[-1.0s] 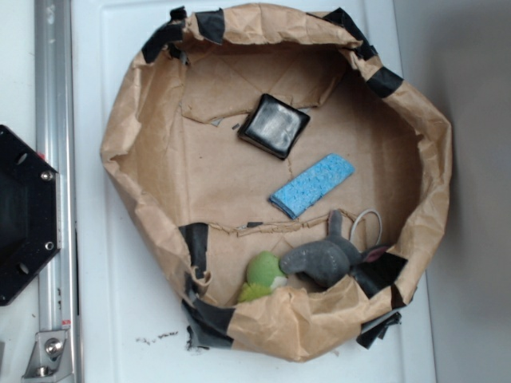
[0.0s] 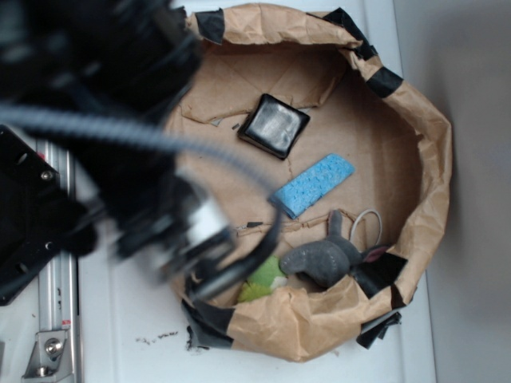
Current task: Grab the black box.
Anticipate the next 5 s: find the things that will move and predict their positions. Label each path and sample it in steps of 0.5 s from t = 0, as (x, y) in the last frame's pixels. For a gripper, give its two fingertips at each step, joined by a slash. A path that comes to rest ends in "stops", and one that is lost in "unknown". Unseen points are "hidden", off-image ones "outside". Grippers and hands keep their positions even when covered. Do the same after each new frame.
black box: (274, 126) hidden hidden hidden hidden hidden (274, 126) (274, 126) (274, 126) (283, 143) (284, 143)
robot gripper: (137, 204)/(94, 144) (242, 183)/(188, 139) (272, 180)/(217, 143) (285, 167)/(233, 133) (293, 160)/(242, 127) (299, 155)/(250, 121) (321, 129)/(270, 96) (311, 119)/(262, 86) (301, 122)/(255, 89) (300, 147)/(258, 120) (299, 152)/(260, 126)

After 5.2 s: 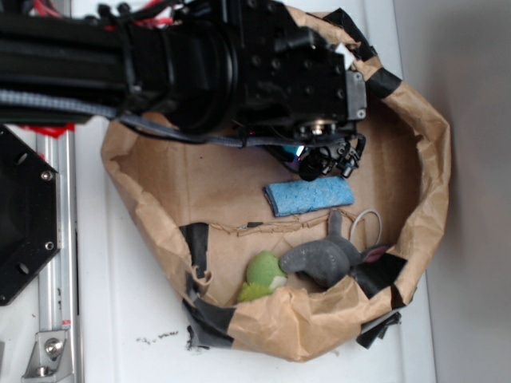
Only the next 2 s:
black box: (283, 140) (272, 133) (266, 141) hidden hidden
robot gripper: (299, 152)/(260, 126) (291, 146)/(252, 120) (288, 158)/(245, 128) (290, 170)/(252, 129) (286, 166)/(260, 113)

